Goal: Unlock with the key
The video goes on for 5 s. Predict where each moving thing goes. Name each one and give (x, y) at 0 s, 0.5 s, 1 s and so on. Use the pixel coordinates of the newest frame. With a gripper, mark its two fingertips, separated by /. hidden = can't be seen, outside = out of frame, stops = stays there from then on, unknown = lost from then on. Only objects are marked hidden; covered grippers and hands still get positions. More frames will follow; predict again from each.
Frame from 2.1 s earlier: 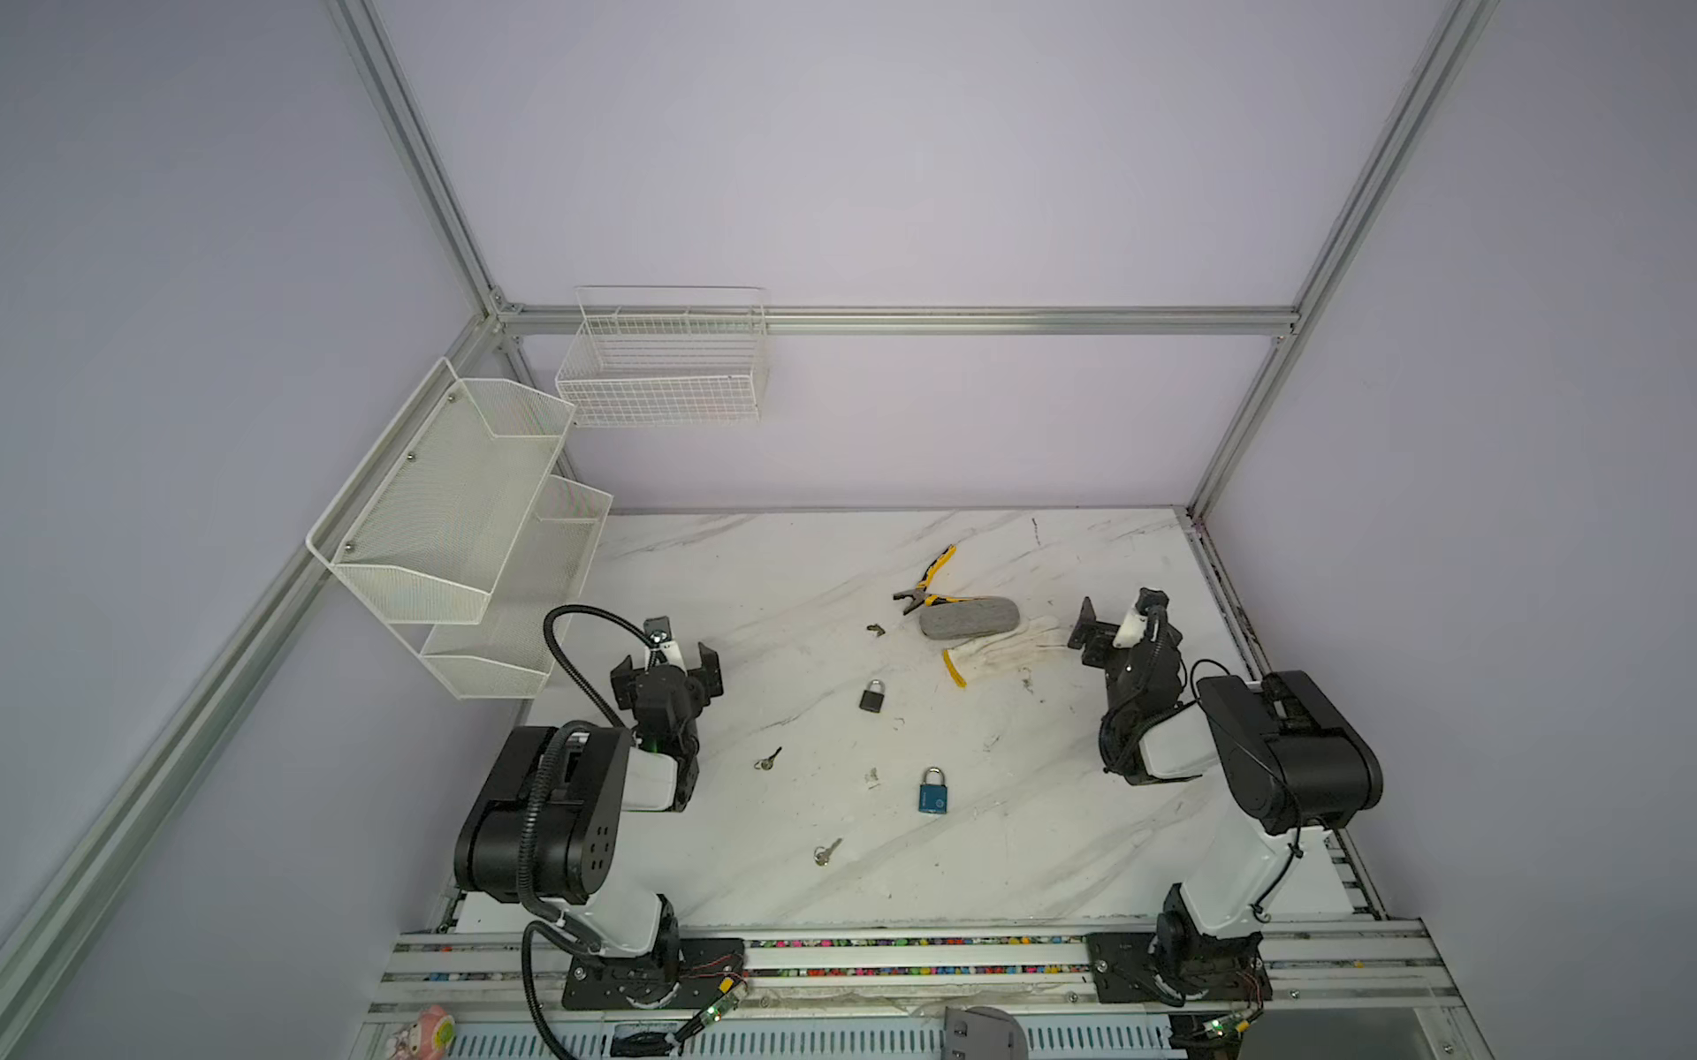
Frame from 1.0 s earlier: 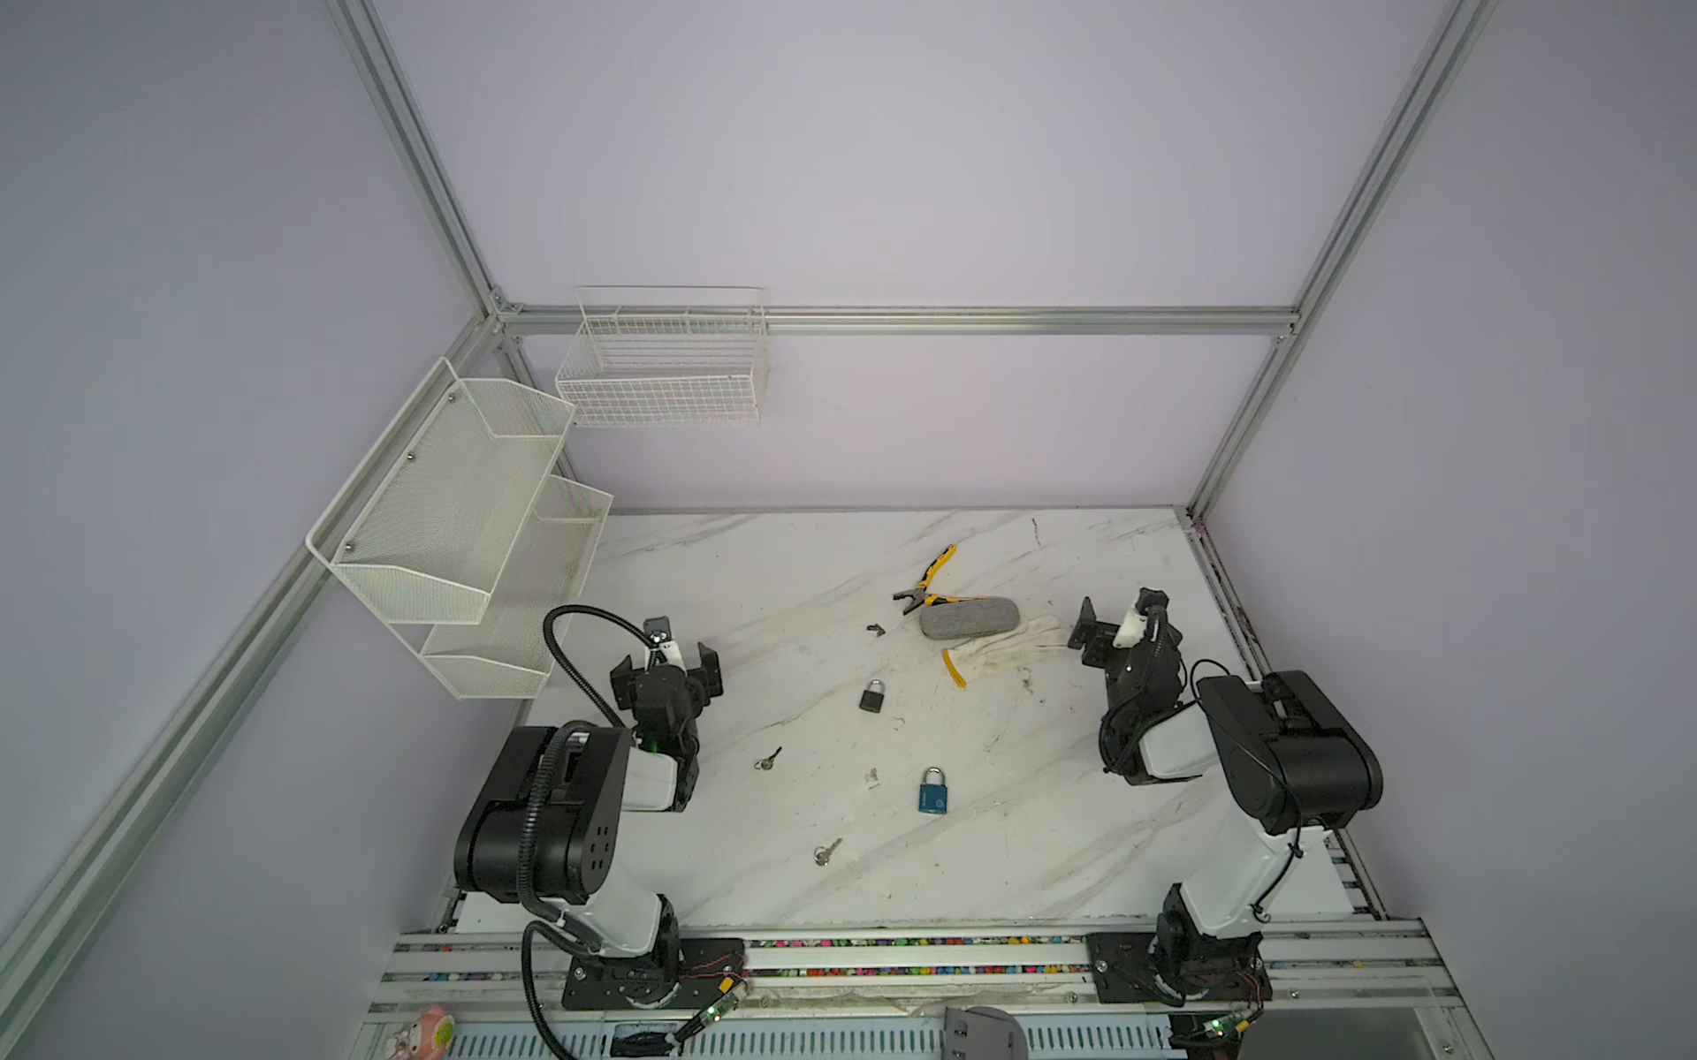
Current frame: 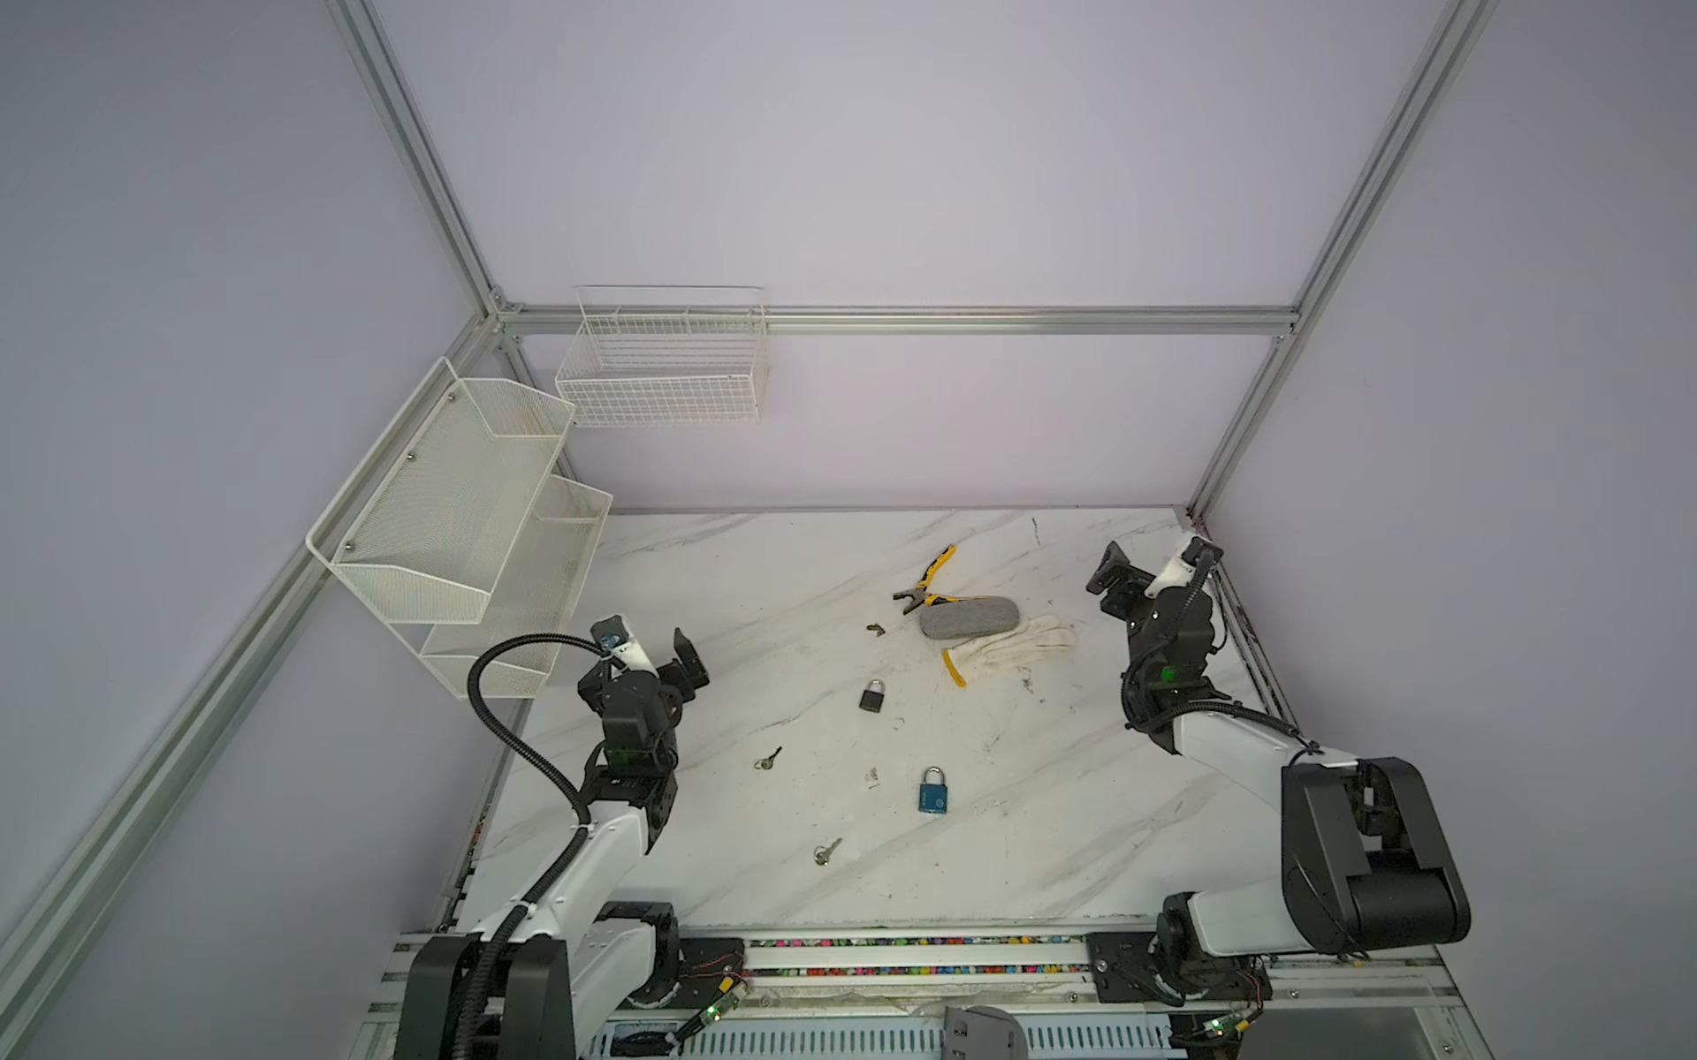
robot's left gripper: (609, 658)/(678, 632) (624, 686)/(685, 651) (672, 703)/(728, 672) (726, 746)/(783, 722) (719, 791)/(779, 762) (713, 803)/(774, 773) (710, 803)/(771, 770) stops
robot's right gripper: (1113, 546)/(1172, 571) (1086, 563)/(1135, 592) (1007, 601)/(1059, 619) (886, 698)/(939, 693) (836, 808)/(881, 793) (830, 864)/(865, 850) (810, 863)/(843, 850) (788, 857)/(821, 842) (809, 847)/(832, 836) stops

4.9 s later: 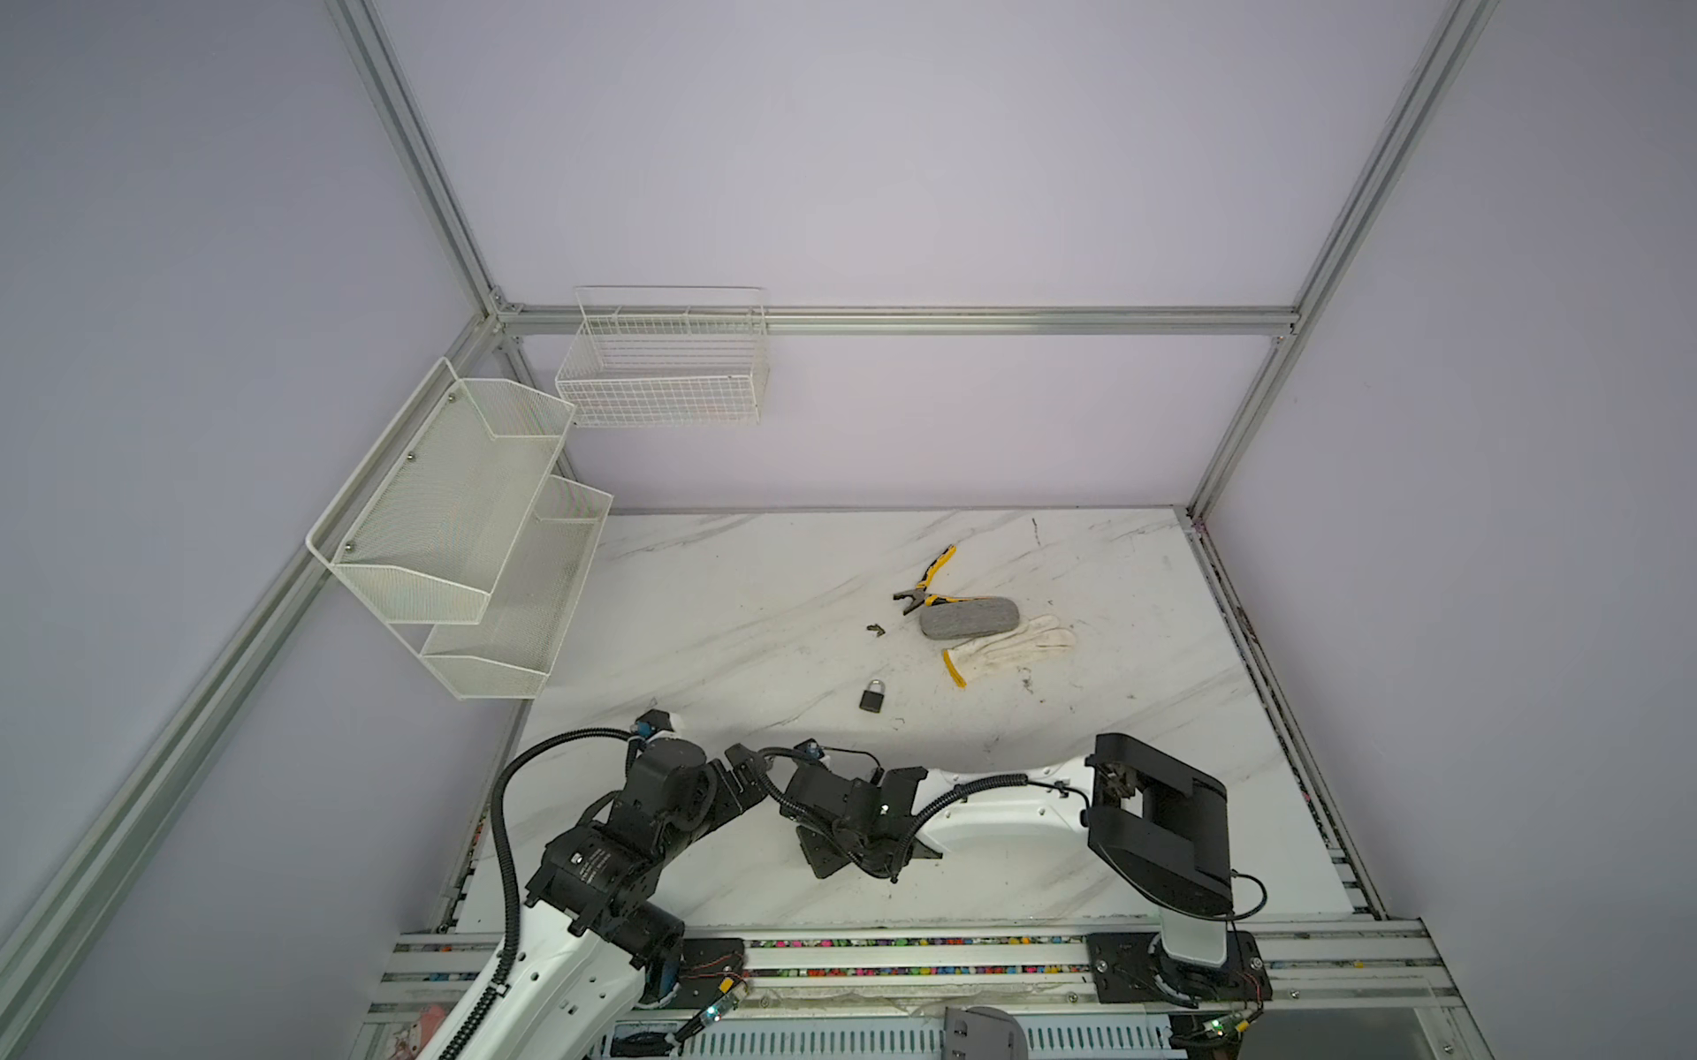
silver keys on a ring: hidden hidden hidden (867, 721) (888, 666) (889, 646) (882, 642) (883, 640) (888, 640) (888, 633) (888, 622)
robot's left gripper: (704, 798)/(763, 761) (703, 797)/(761, 759) (704, 793)/(761, 755) (716, 771)/(773, 739) (772, 680)/(819, 677) (850, 644)/(874, 659) (883, 642)/(896, 653) (892, 643)/(899, 650) (896, 642)/(897, 643) (896, 634)/(897, 635) (891, 620)/(892, 621)
robot's right gripper: (813, 841)/(825, 834) (815, 840)/(823, 836) (819, 837)/(821, 835) (848, 736)/(850, 735) (884, 647)/(886, 646) (888, 631)/(889, 630) (876, 633)/(877, 632) (879, 629)/(880, 627) (882, 625)/(882, 623) (882, 620)/(885, 615) (887, 611)/(894, 599)

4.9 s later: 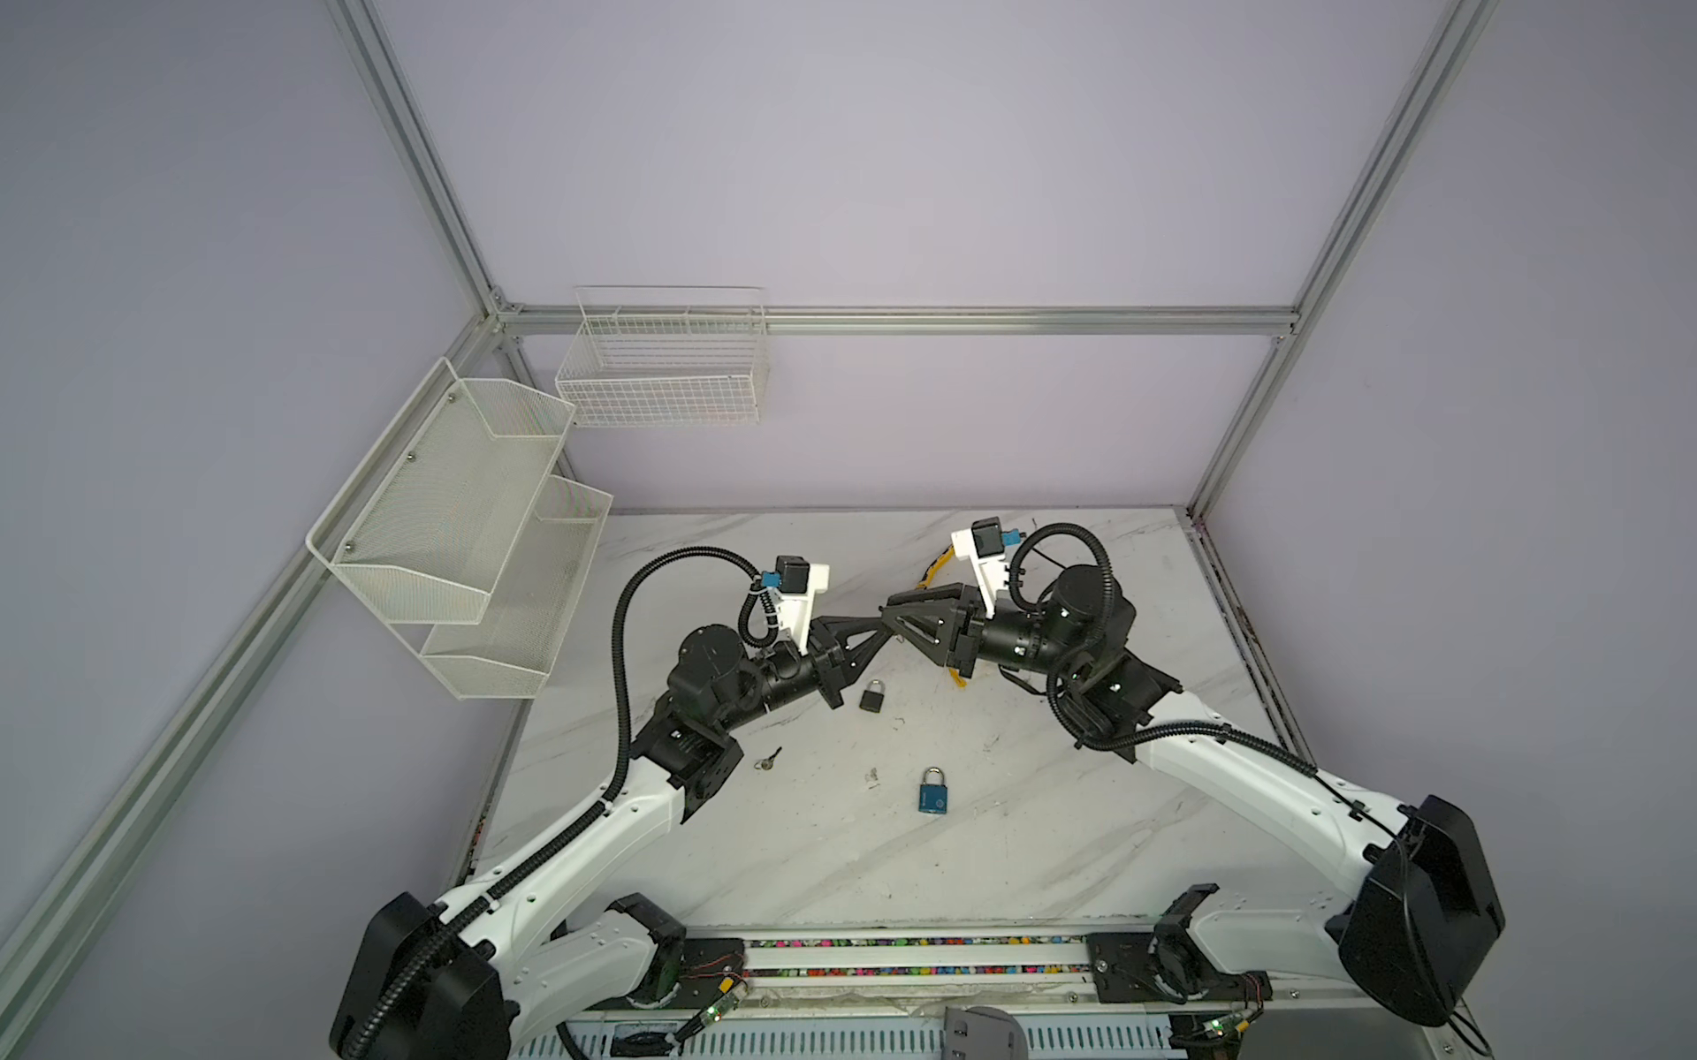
robot's left gripper: (893, 625)/(894, 626) (888, 610)/(889, 611) (886, 603)/(888, 604) (888, 600)/(889, 600) (885, 600)/(892, 605) (884, 595)/(891, 601) (890, 589)/(895, 593) (896, 592)/(898, 593) stops

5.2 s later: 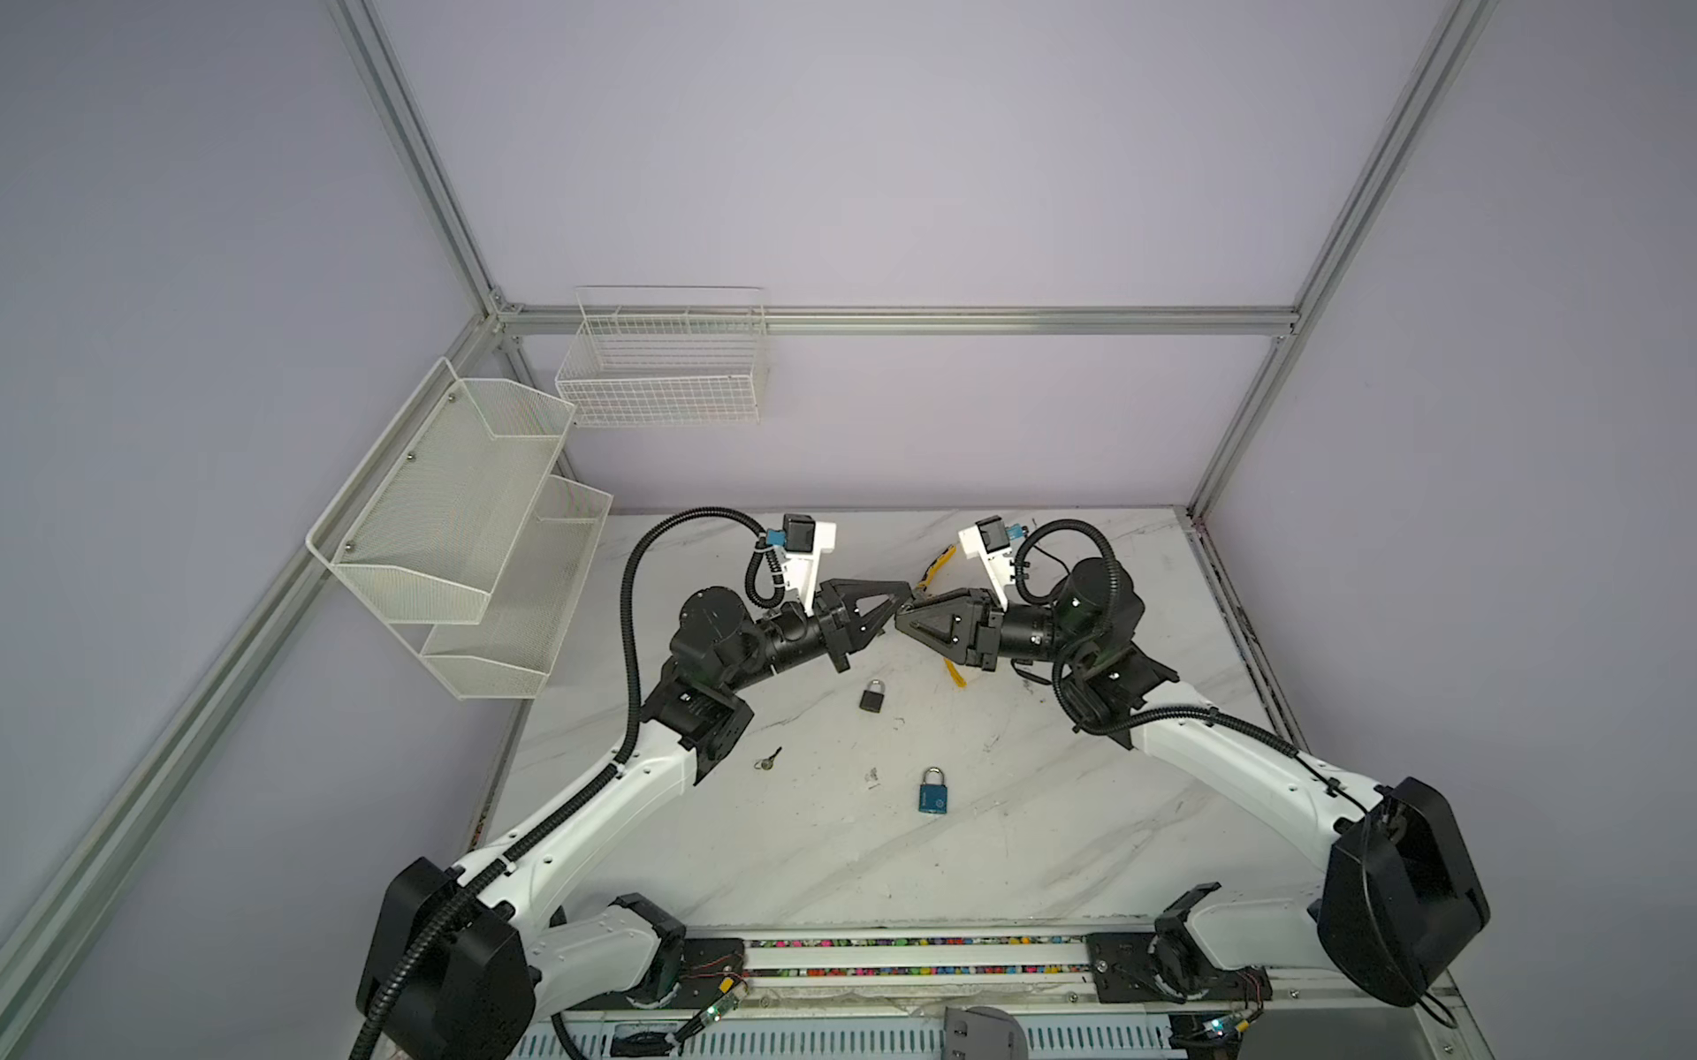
silver keys on a ring: (907, 607) (907, 604) (907, 605) (907, 607) (948, 598) (973, 658) (987, 668) stops
robot's left gripper: (907, 590)/(908, 591) (907, 589)/(908, 590) (907, 590)/(907, 590) (906, 586)/(908, 588) (867, 585)/(900, 593) (874, 731)/(928, 733) (910, 778)/(963, 788) (917, 800)/(957, 806) (921, 798)/(954, 803) stops
robot's right gripper: (897, 622)/(898, 615) (900, 614)/(902, 604) (900, 613)/(901, 608) (901, 610)/(902, 608) (952, 602)/(953, 601) (978, 666)/(981, 667) stops

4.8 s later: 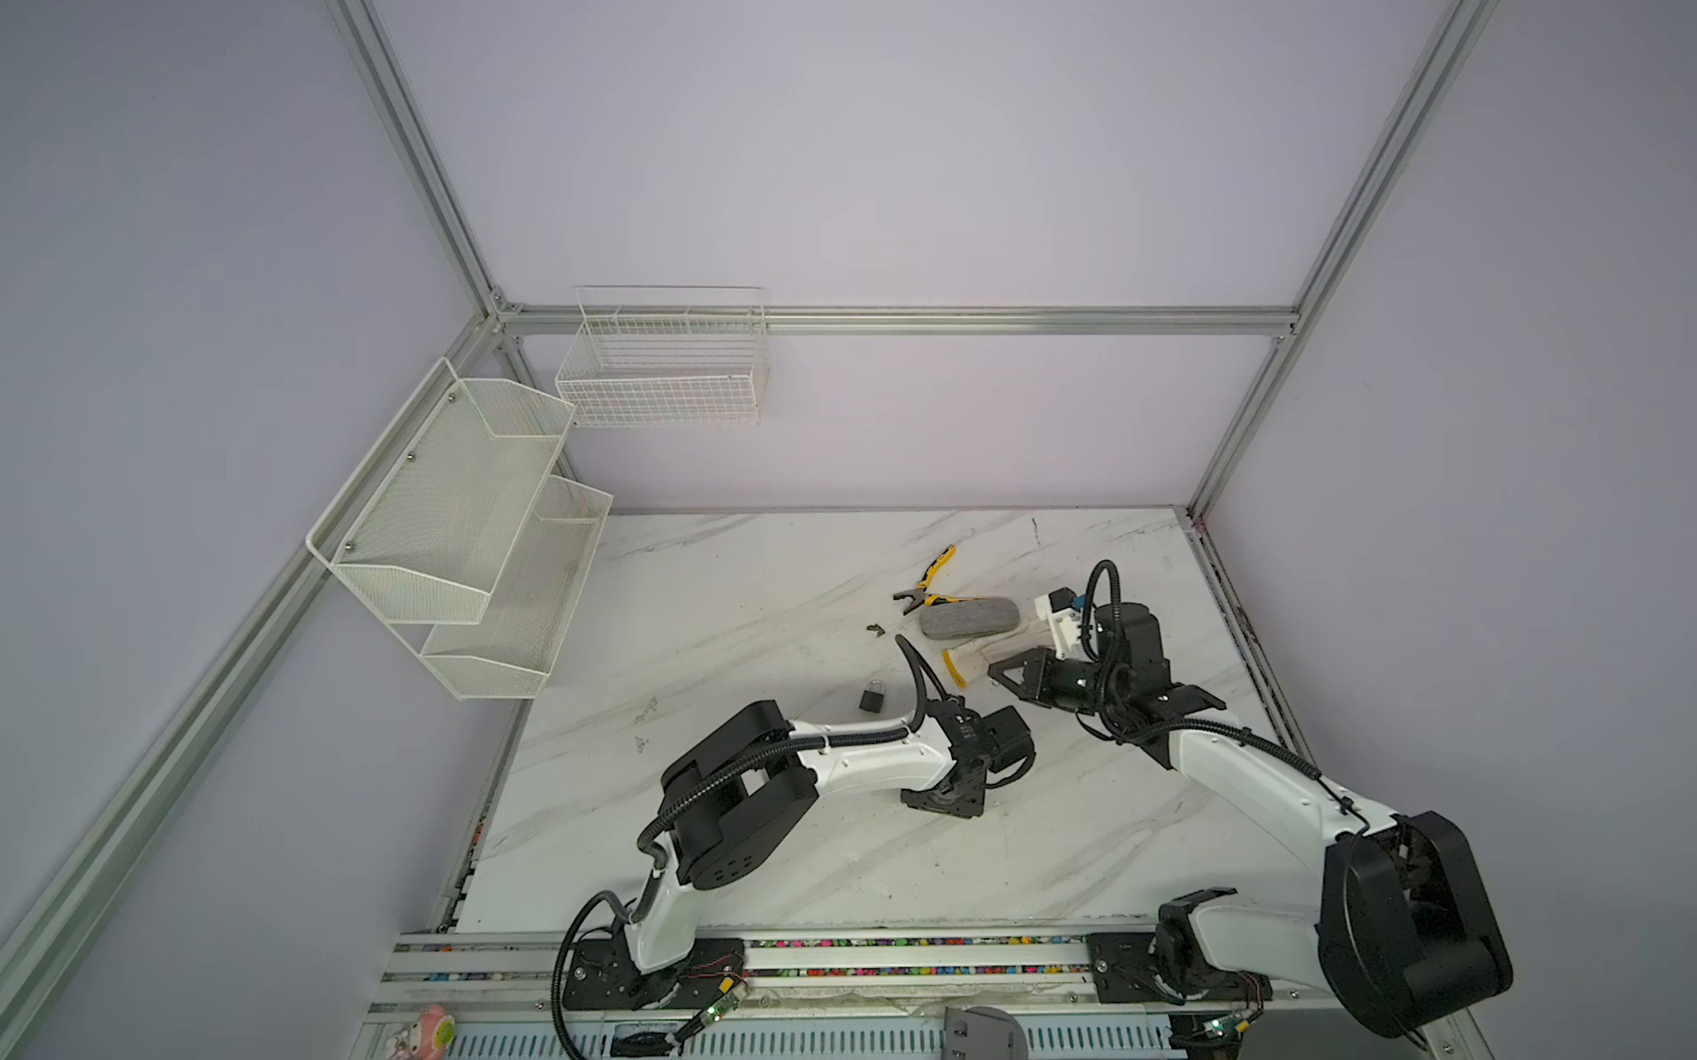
silver keys on a ring: (986, 668) (986, 668) (963, 674) (939, 681) (887, 708) (882, 704) (883, 702) (883, 700) (887, 689) (884, 684) hidden
robot's left gripper: (925, 794)/(953, 799) (933, 784)/(958, 788) (901, 737)/(928, 735) (849, 676)/(872, 664) (853, 671)/(874, 657) (854, 676)/(875, 663) (855, 677)/(876, 664) (862, 675)/(883, 661) (867, 665)/(887, 651) (869, 671)/(890, 657) (878, 676)/(899, 663)
robot's right gripper: (991, 670)/(993, 671) (991, 670)/(993, 671) (1004, 648)/(1007, 649) (944, 687)/(947, 687) (884, 721)/(886, 721) (886, 708)/(889, 708) (885, 710)/(887, 710) (886, 708)/(888, 708) (894, 695)/(896, 695) stops

